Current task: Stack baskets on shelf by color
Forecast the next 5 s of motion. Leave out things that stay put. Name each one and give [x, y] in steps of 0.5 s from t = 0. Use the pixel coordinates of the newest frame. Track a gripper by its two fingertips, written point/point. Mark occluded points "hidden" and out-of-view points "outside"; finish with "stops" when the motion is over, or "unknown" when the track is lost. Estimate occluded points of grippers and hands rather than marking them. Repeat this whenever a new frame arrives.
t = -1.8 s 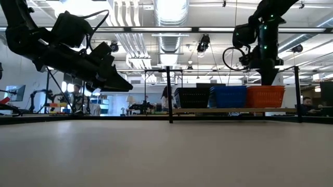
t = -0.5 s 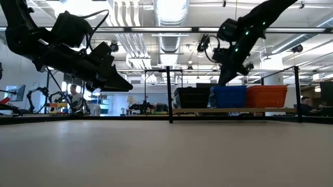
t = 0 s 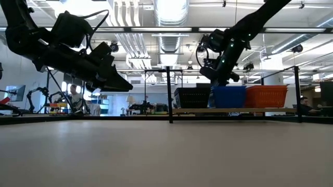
robot's left gripper: [129, 86]/[132, 83] [129, 86]/[132, 83] [129, 86]/[132, 84] [129, 85]/[132, 83] [131, 80]/[133, 77] [115, 69]/[116, 65] [98, 54]/[98, 54] [87, 58]/[87, 58] [84, 56]/[84, 56] [86, 60]/[86, 60] [87, 37]/[87, 37]
robot's right gripper: [212, 95]/[212, 95] [213, 83]/[213, 83] [238, 72]/[238, 72] [261, 42]/[261, 43] [283, 37]/[283, 37] [288, 38]/[288, 38] [288, 40]/[288, 40] [286, 43]/[286, 43] [283, 46]/[283, 46] [271, 45]/[270, 45] [272, 50]/[272, 50]

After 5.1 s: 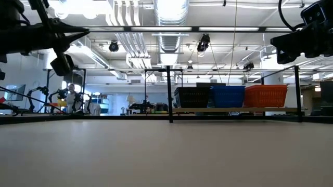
robot's left gripper: [87, 35]/[87, 35] [81, 23]/[81, 23] [74, 10]/[74, 10] [76, 13]/[76, 13] [81, 20]/[81, 20] [82, 43]/[82, 43] [82, 53]/[82, 53] [80, 53]/[80, 53] [78, 47]/[78, 47] [79, 40]/[79, 40] [80, 41]/[80, 41]
robot's right gripper: [272, 50]/[272, 50] [272, 47]/[272, 47] [272, 43]/[272, 43] [271, 46]/[271, 46] stops

